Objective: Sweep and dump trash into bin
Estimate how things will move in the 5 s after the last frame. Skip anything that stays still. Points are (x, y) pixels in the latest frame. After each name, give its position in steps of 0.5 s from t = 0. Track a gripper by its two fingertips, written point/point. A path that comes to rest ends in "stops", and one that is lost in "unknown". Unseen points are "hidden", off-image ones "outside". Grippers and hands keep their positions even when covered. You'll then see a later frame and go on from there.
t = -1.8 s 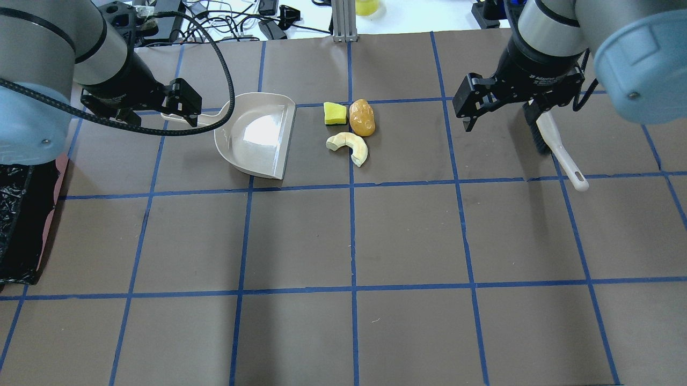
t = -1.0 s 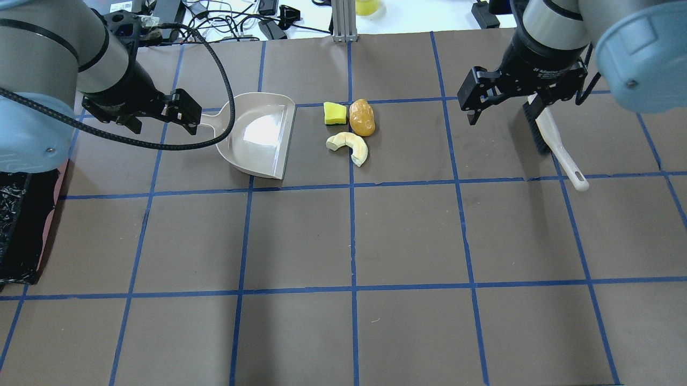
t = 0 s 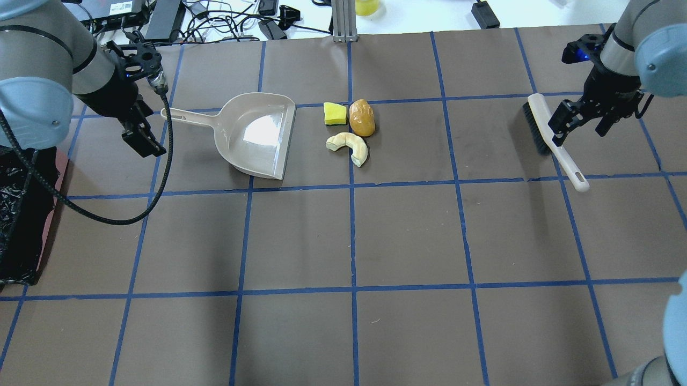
white hand brush with black bristles: (552, 137) (552, 137) (552, 137) (552, 137) (552, 137) (550, 137) (542, 134) (535, 131) (491, 128) (430, 129) (402, 133)
robot's left gripper: (151, 118)/(164, 153) (147, 108)/(149, 144) (155, 102)/(154, 136) (179, 99)/(174, 130) (181, 108)/(175, 137) (184, 112)/(178, 140) (187, 119)/(183, 137) (189, 120)/(186, 135) (191, 122)/(189, 133) stops
robot's right gripper: (556, 141)/(597, 133) (567, 164)/(602, 154) (554, 184)/(584, 173) (558, 184)/(583, 176) (560, 183)/(585, 176) (562, 183)/(581, 178) (565, 181)/(576, 179) (553, 176)/(564, 175) (497, 174)/(510, 174) (433, 177)/(445, 176) (405, 182)/(418, 181)

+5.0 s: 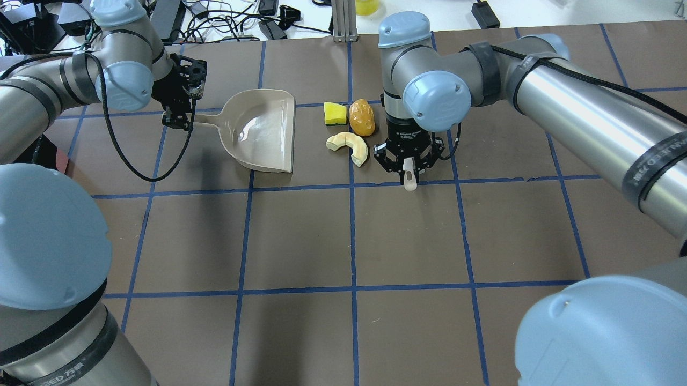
beige dustpan: (253, 129) (260, 126) (265, 124) (265, 124) (265, 124) (265, 124) (265, 124) (265, 124) (265, 124) (266, 121) (267, 116)
white hand brush with black bristles: (399, 133) (377, 134) (352, 135) (323, 139) (301, 137) (284, 132) (269, 127) (270, 123) (277, 121) (297, 129) (326, 135)
yellow sponge piece: (335, 113) (327, 114) (314, 116) (288, 118) (272, 120) (260, 121) (250, 122) (251, 122) (252, 121) stops
brown potato-shaped item: (362, 117) (352, 117) (346, 117) hidden hidden hidden hidden hidden hidden hidden (269, 98)
pale curved bread piece: (349, 146) (346, 147) (336, 148) (311, 150) (301, 151) (299, 154) (297, 156) (297, 156) (297, 156) hidden (297, 143)
robot's left gripper: (193, 120)/(192, 131) (203, 118)/(202, 129) (205, 118)/(204, 129) stops
robot's right gripper: (404, 182)/(416, 181) (381, 181)/(393, 180) (357, 183)/(369, 183) (328, 189)/(340, 188) (298, 190)/(309, 190) (277, 182)/(288, 183) (262, 172)/(274, 174) (260, 165)/(272, 167) (272, 170)/(284, 171) (295, 177)/(308, 178) (317, 197)/(330, 199)

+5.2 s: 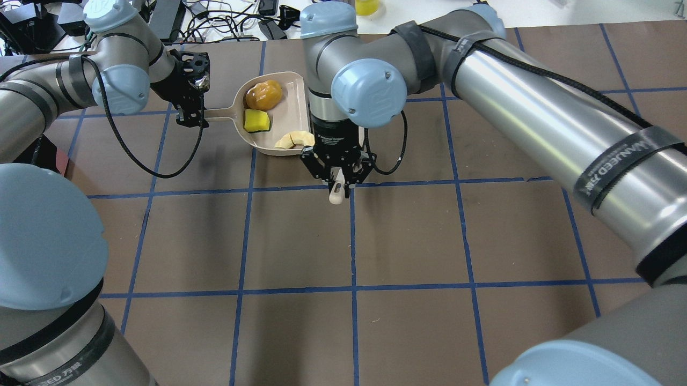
beige dustpan: (266, 114) (260, 109) (222, 108) (135, 126) (35, 146) (23, 154) (12, 162) (0, 170) hidden (0, 179) (0, 179)
white hand brush with black bristles: (340, 136) (405, 117) (443, 105) (494, 110) (538, 117) (545, 123) (551, 129) (557, 135) (557, 137) (555, 141) (554, 143)
yellow sponge piece: (257, 120) (251, 116) (213, 117) (124, 135) (15, 155) hidden hidden hidden hidden hidden hidden
brown potato-shaped item: (264, 94) (255, 90) (219, 89) (133, 104) (30, 120) hidden hidden hidden hidden hidden hidden
pale curved bread piece: (297, 143) (293, 137) (254, 137) (157, 162) (39, 190) hidden hidden hidden hidden hidden hidden
robot's left gripper: (208, 117)/(208, 128) (202, 115)/(202, 126) (163, 115)/(162, 126) (71, 128)/(67, 140) outside outside outside outside outside outside outside
robot's right gripper: (332, 195)/(345, 196) (393, 171)/(406, 173) (438, 154)/(450, 155) (497, 150)/(510, 150) (552, 160)/(565, 159) (566, 167)/(578, 166) (572, 173)/(584, 173) (569, 178)/(581, 178) (569, 180)/(581, 180) (565, 181)/(583, 181) (562, 181)/(584, 180)

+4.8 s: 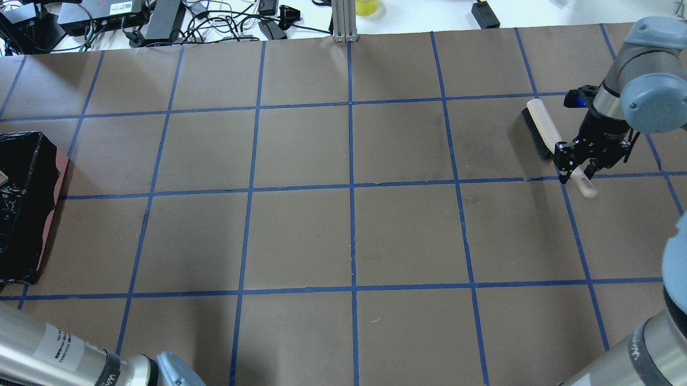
beige dustpan: (0, 179) (0, 179) hidden hidden (0, 190) hidden hidden hidden hidden hidden (0, 164)
robot's right gripper: (562, 181)/(584, 181) (562, 181)/(584, 180) (560, 179)/(585, 178) (563, 161)/(605, 159) (586, 126)/(635, 123) (622, 89)/(681, 86) (576, 74)/(634, 76) (488, 78)/(547, 83) (453, 85)/(511, 88) stops

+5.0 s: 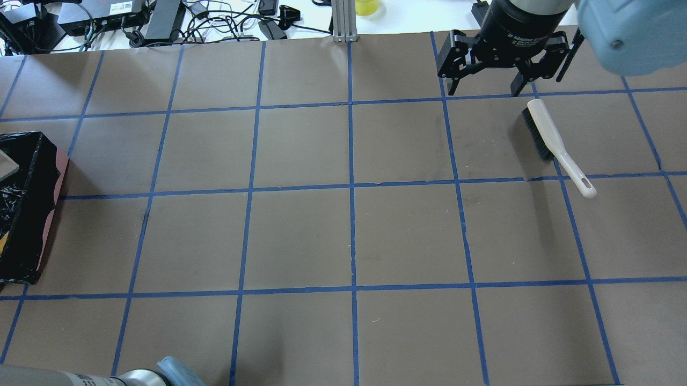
beige dustpan: (0, 164) (37, 128) (121, 98) (198, 99) (239, 113) (252, 125) (250, 130) (246, 133) stops
robot's left gripper: outside outside (44, 64)/(39, 80) (135, 89)/(133, 102) (179, 101)/(176, 113) (194, 112)/(190, 123) (192, 117)/(188, 128) (185, 120)/(182, 131) (187, 120)/(184, 131) (184, 102)/(177, 128) (199, 73)/(196, 108)

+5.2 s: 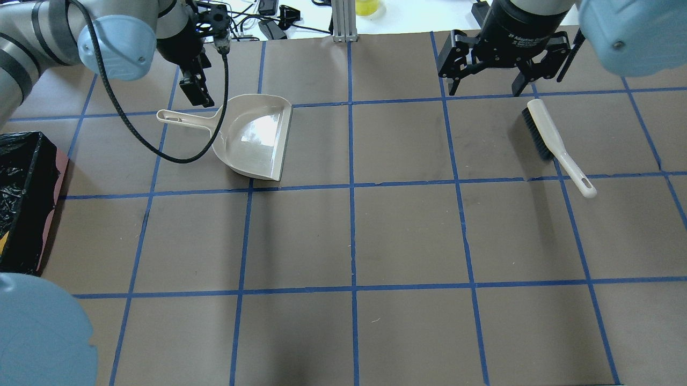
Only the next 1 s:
robot's left gripper: (208, 70)/(210, 106) (200, 72)/(223, 105) (167, 95)/(212, 114)

